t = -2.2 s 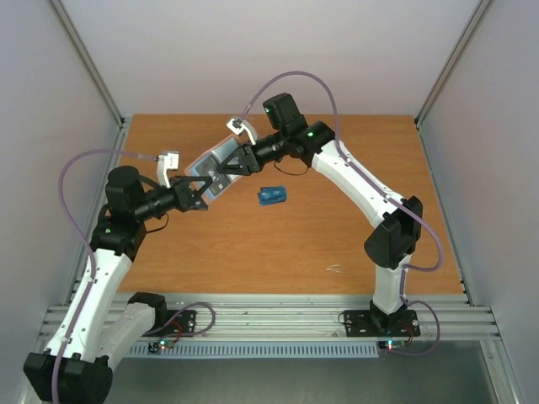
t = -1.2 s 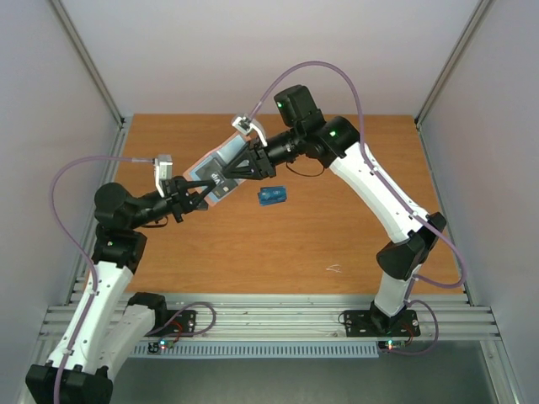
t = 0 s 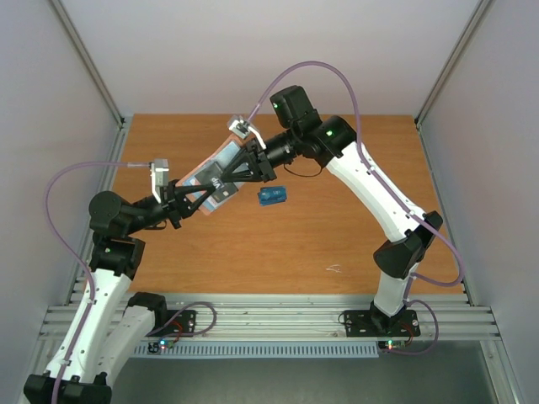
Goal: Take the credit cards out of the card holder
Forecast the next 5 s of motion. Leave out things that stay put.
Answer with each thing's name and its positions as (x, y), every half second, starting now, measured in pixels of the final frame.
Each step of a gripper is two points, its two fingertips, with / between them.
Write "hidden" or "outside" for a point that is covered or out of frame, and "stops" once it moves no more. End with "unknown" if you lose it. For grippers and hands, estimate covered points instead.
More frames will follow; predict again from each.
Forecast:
pink card holder with clear sleeves: (213, 173) (213, 174) (213, 174) (214, 175) (217, 177) (228, 192) (244, 215) (252, 233) (249, 238) stops
black VIP card: (216, 182) (216, 182) (216, 183) (218, 182) (233, 172) (250, 164) (263, 161) (274, 161) (275, 151) (266, 138) (258, 135)
white card with red circles: hidden hidden hidden (207, 189) (210, 188) (221, 198) (237, 218) (247, 230) (237, 241) stops
robot's left gripper: (213, 184)/(213, 184) (213, 184)/(214, 185) (213, 185)/(214, 185) (212, 184)/(213, 187) (214, 186)/(215, 187) (212, 186)/(212, 187) (233, 207)/(234, 207) (236, 239)/(245, 238) (221, 211)/(238, 221) (201, 154)/(221, 177) (257, 151)/(258, 166)
robot's right gripper: (223, 179)/(222, 176) (227, 176)/(226, 173) (222, 180)/(221, 179) (225, 178)/(225, 178) (231, 178)/(231, 178) (255, 158)/(255, 158) (275, 139)/(275, 139) (280, 168)/(280, 168) (278, 140)/(278, 140) (271, 140)/(271, 140) (261, 135)/(261, 135)

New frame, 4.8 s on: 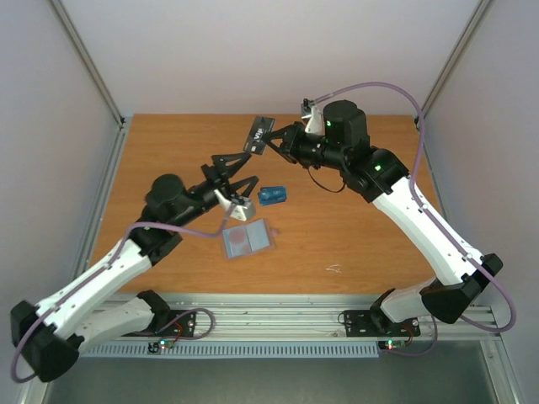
black VIP card: (259, 136) (257, 134) (239, 142) (234, 150) (245, 157) (253, 186) (250, 213) (242, 220) hidden (199, 197) (198, 199)
robot's left gripper: (250, 155)/(257, 176) (255, 141)/(255, 148) (239, 129)/(239, 129) (228, 151)/(228, 151) (233, 153)/(233, 154) (222, 180)/(232, 212) (235, 211)/(236, 227) (239, 222)/(239, 222) (217, 205)/(217, 205) (206, 193)/(206, 193) (198, 199)/(198, 199)
robot's right gripper: (262, 137)/(262, 137) (258, 136)/(258, 136) (252, 136)/(268, 120) (273, 173)/(265, 126) (256, 163)/(256, 163) (264, 194)/(264, 194) (255, 221)/(255, 221) (247, 220)/(247, 220) (272, 187)/(277, 148) (278, 176)/(286, 135) (282, 177)/(290, 138)

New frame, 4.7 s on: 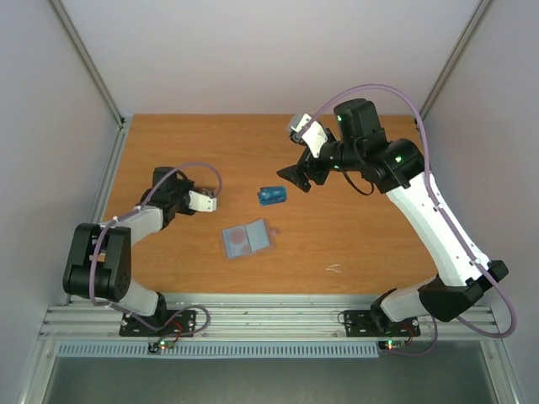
pink card holder with clear sleeves: (248, 238) (248, 238) (248, 238) (248, 238) (248, 238) (248, 238) (248, 238) (242, 240) (235, 240) (229, 207) (218, 180)
white card with red circles: (237, 241) (237, 241) (237, 241) (237, 241) (237, 241) (237, 241) (237, 241) (233, 241) (227, 241) (220, 210) (211, 185)
robot's left gripper: (200, 189)/(200, 189) (198, 202)/(198, 202) (197, 200)/(197, 200) (196, 200)/(195, 211) (191, 190)/(198, 214) (198, 229)/(213, 219) (199, 242)/(216, 229) (208, 237)/(222, 227) (214, 233)/(224, 226) (215, 204)/(224, 205) (209, 188)/(211, 194)
robot's right gripper: (281, 175)/(290, 135) (281, 178)/(289, 138) (281, 179)/(289, 139) (280, 181)/(287, 142) (272, 201)/(286, 181) (263, 224)/(279, 213) (258, 234)/(272, 225) (252, 233)/(262, 228) (247, 230)/(247, 230) (246, 189)/(246, 189) (247, 170)/(247, 170)

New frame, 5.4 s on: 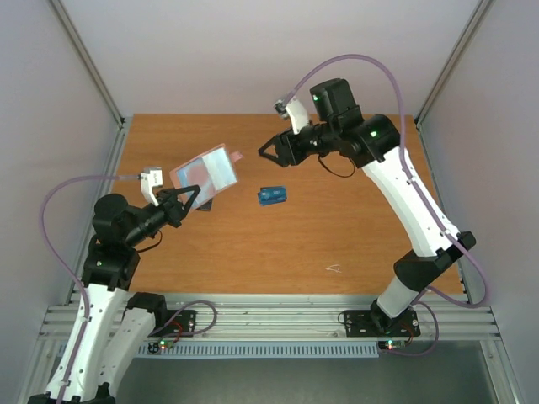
pink card holder with clear sleeves: (205, 176) (205, 177) (207, 178) (211, 178) (209, 188) (206, 190) (189, 191) (196, 185) (204, 184) (204, 185) (208, 178)
white card with red circles: (197, 180) (197, 181) (198, 181) (204, 183) (204, 189) (207, 193) (188, 194) (196, 190) (208, 191) (207, 192) (211, 184)
robot's left gripper: (198, 187)/(198, 187) (200, 190)/(201, 190) (199, 189)/(200, 189) (204, 187)/(208, 192) (203, 184)/(206, 190) (202, 185)/(202, 185) (159, 190)/(160, 190) (195, 175)/(196, 176) (198, 183)/(198, 184) stops
robot's right gripper: (259, 155)/(267, 139) (204, 188)/(216, 162) (197, 176)/(199, 172) (209, 174)/(209, 174) (209, 185)/(208, 185) (215, 189)/(216, 176) (230, 192)/(234, 178) (204, 199)/(204, 188) (221, 193)/(221, 185) (215, 199)/(215, 199) (222, 186)/(222, 186)

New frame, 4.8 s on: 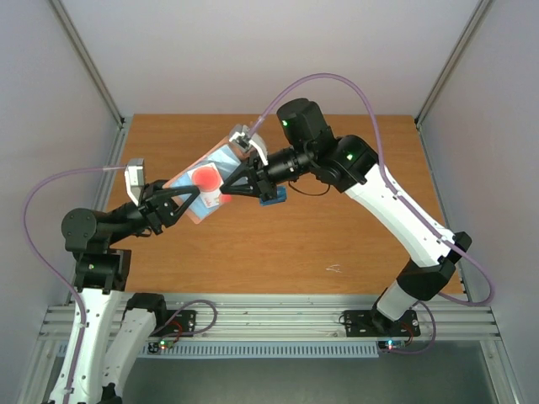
pink card holder with clear sleeves: (207, 178) (210, 178) (213, 178) (213, 178) (213, 178) (194, 183) (181, 187) (190, 187) (200, 186) (211, 190) (221, 193)
white card with red circles: (211, 184) (211, 183) (211, 182) (212, 181) (234, 164) (264, 196) (280, 229) (278, 228) stops
robot's left gripper: (198, 181)/(199, 187) (199, 185)/(199, 186) (200, 186)/(200, 186) (200, 186)/(200, 187) (203, 183)/(203, 184) (181, 182)/(182, 182) (172, 193)/(173, 193) (174, 194)/(174, 194) (188, 192)/(189, 192) (200, 203)/(200, 204) (196, 196)/(200, 211)
robot's right gripper: (221, 190)/(221, 190) (224, 187)/(223, 182) (227, 181)/(226, 177) (223, 183)/(223, 183) (245, 162)/(245, 162) (278, 171)/(278, 171) (280, 228)/(280, 228) (278, 227)/(271, 217) (264, 185)/(265, 149) (233, 222)/(223, 183) (234, 202)/(234, 201)

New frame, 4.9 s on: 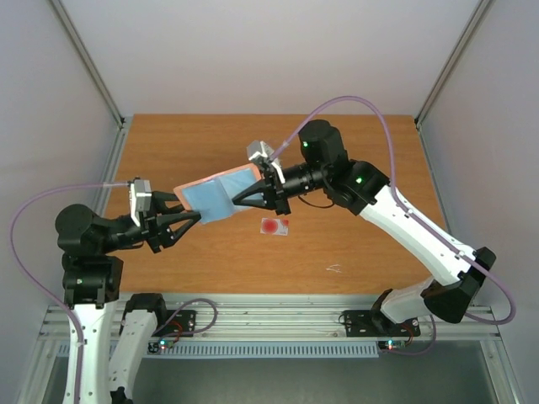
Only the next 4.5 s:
pink card holder with clear sleeves: (221, 194) (222, 191) (217, 188) (263, 197) (313, 213) (318, 217) (323, 218) stops
robot's left gripper: (196, 197)/(200, 212) (199, 190)/(204, 212) (213, 180)/(215, 197) (204, 176)/(211, 193) (161, 193)/(178, 188) (157, 197)/(178, 189) (140, 211)/(166, 199) (129, 212)/(160, 203) (126, 214)/(156, 203) (136, 188)/(166, 183)
robot's right gripper: (233, 202)/(233, 201) (234, 204)/(234, 203) (221, 193)/(221, 192) (261, 147)/(261, 146) (317, 215)/(318, 215) (331, 205)/(357, 205) (371, 160)/(407, 155) (358, 194)/(388, 189) (353, 187)/(382, 179) (352, 186)/(380, 178)

